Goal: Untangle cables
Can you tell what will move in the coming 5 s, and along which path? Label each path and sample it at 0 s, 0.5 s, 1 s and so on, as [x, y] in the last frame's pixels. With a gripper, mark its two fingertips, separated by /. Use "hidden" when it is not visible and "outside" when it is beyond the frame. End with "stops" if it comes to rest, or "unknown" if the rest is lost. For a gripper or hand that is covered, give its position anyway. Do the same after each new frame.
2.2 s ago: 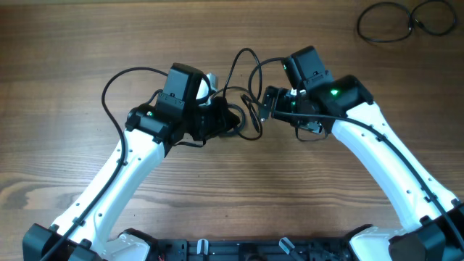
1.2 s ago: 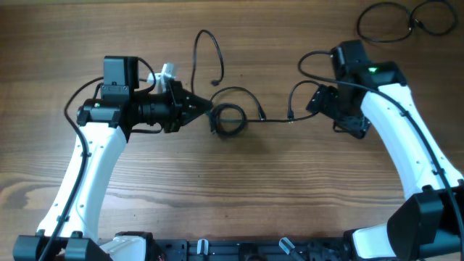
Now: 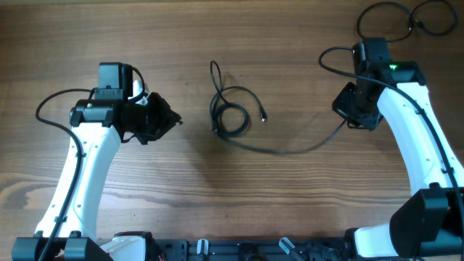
thin black cable: [261, 123] [246, 112] [246, 112] [233, 96] [232, 82] [229, 75] [231, 72] [236, 65] [238, 56] [239, 47] [257, 60]
robot's left gripper: [174, 123]/[179, 117] [168, 130]/[184, 111] [167, 130]/[184, 111] [168, 130]/[183, 111] [185, 123]/[198, 103] [190, 101]/[193, 76] [194, 58]/[194, 58] [162, 73]/[165, 61] [195, 90]/[209, 79] [229, 94]/[248, 94] [223, 105]/[223, 105]
robot's right gripper: [348, 118]/[348, 118] [296, 107]/[318, 117] [282, 107]/[300, 109] [266, 95]/[266, 95] [248, 66]/[249, 67] [241, 61]/[241, 61] [243, 70]/[243, 70] [282, 63]/[282, 63] [280, 16]/[280, 16] [285, 6]/[284, 7] [292, 19]/[292, 19]

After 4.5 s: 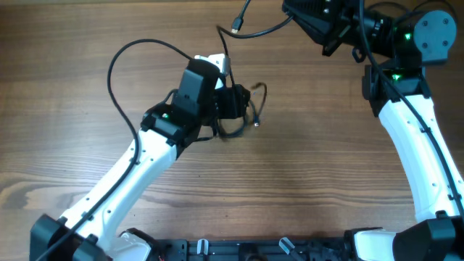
thin black cable: [239, 47] [257, 60] [272, 74] [258, 86] [208, 95] [223, 103] [239, 110] [245, 59] [364, 35] [388, 44] [390, 70]
robot's left gripper: [229, 94]/[248, 94] [223, 105]/[223, 105] [192, 107]/[192, 107] [179, 95]/[179, 95] [169, 94]/[170, 94] [187, 108]/[187, 107] [205, 116]/[206, 116] [194, 118]/[224, 109] [194, 118]/[224, 109] [191, 117]/[222, 108] [191, 113]/[222, 105]
robot's right gripper: [285, 6]/[284, 7] [292, 19]/[292, 19] [364, 65]/[364, 66] [365, 86]/[366, 86] [349, 64]/[360, 88] [235, 91]/[259, 64] [244, 82]/[253, 73] [263, 39]/[264, 39] [402, 4]/[403, 4] [412, 34]/[412, 34] [428, 94]/[428, 95]

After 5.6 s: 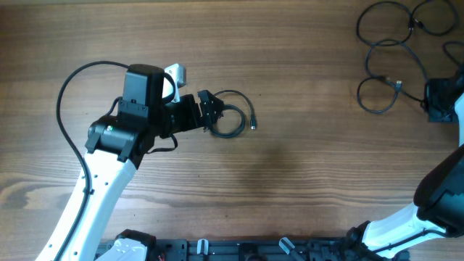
thin black cable: [392, 77] [418, 76] [437, 80] [438, 86] [436, 86] [430, 86] [423, 86] stops
robot's left gripper: [191, 113]/[222, 105] [191, 113]/[222, 105] [190, 113]/[221, 104] [191, 115]/[222, 105] [191, 115]/[222, 105] [191, 115]/[222, 105] [191, 115]/[222, 105] [147, 133]/[173, 108] [155, 139]/[183, 118] [171, 134]/[202, 119] [188, 128]/[215, 117]
robot's right gripper: [430, 103]/[430, 104] outside outside [454, 76]/outside [415, 90]/[427, 107] [396, 79]/[397, 80] [398, 46]/[410, 75] [255, 87]/[283, 99] [231, 97]/[263, 106] [255, 86]/[287, 97] [278, 85]/[310, 98]

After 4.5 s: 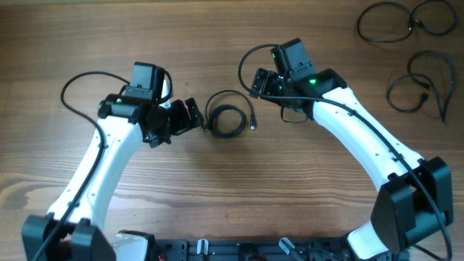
coiled black cable: [228, 118] [229, 118] [229, 118] [229, 118] [228, 118] [227, 119] [227, 119] [226, 117] [223, 112] [220, 106] [199, 95]
robot's left gripper: [171, 134]/[202, 119] [188, 128]/[215, 117] [204, 128]/[228, 119] [205, 124]/[219, 120] [210, 126]/[212, 125] [200, 114]/[214, 110] [196, 114]/[210, 106] [198, 120]/[205, 116] [203, 108]/[203, 108] [192, 87]/[192, 87] [161, 73]/[161, 73]
robot's right gripper: [255, 86]/[287, 97] [278, 85]/[310, 98] [277, 85]/[309, 98] [277, 86]/[309, 99] [277, 86]/[309, 99] [277, 86]/[309, 99] [277, 86]/[309, 99] [277, 86]/[309, 99] [277, 86]/[309, 99] [245, 97]/[273, 103] [226, 115]/[243, 109]

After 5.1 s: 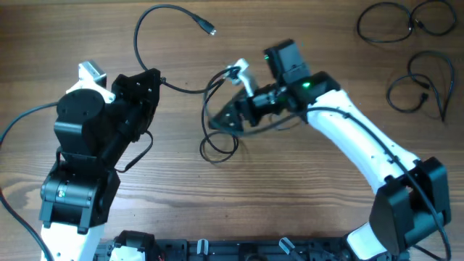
coiled black cable: [194, 93] [181, 88] [170, 86] [211, 84] [251, 82] [267, 67] [267, 49] [269, 56] [269, 64] [271, 74] [279, 83]
robot's left gripper: [156, 72]/[156, 72] [137, 63]/[137, 63] [123, 69]/[123, 69] [131, 61]/[131, 61] [132, 94]/[122, 55] [136, 119]/[145, 85] [187, 131]/[214, 116] [215, 119]/[231, 97] [221, 115]/[228, 100] [228, 107]/[229, 106] [171, 96]/[172, 90]
robot's right gripper: [210, 125]/[223, 109] [194, 103]/[203, 98] [186, 96]/[206, 89] [189, 96]/[197, 93] [232, 79]/[232, 79] [313, 56]/[313, 57] [288, 30]/[288, 31] [281, 42]/[282, 43] [280, 42]/[281, 42] [278, 44]/[279, 44] [319, 62]/[320, 62]

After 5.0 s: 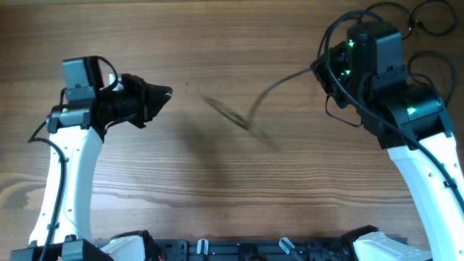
coiled black cable: [279, 83] [293, 82] [292, 80] [275, 79] [271, 79] [274, 85] [331, 113] [401, 146] [429, 164] [425, 168] [420, 167]
robot's left gripper: [171, 96]/[172, 90] [198, 116]/[209, 99] [223, 132]/[241, 114] [236, 125]/[246, 103] [244, 119]/[247, 112] [217, 96]/[217, 96] [185, 104]/[183, 66] stops
robot's right gripper: [319, 62]/[320, 62] [319, 62]/[319, 63] [307, 61]/[308, 61] [294, 57]/[294, 58] [288, 55]/[288, 55] [317, 72]/[317, 72] [332, 79]/[332, 79] [431, 78]/[431, 78] outside outside [455, 167]/[458, 182]

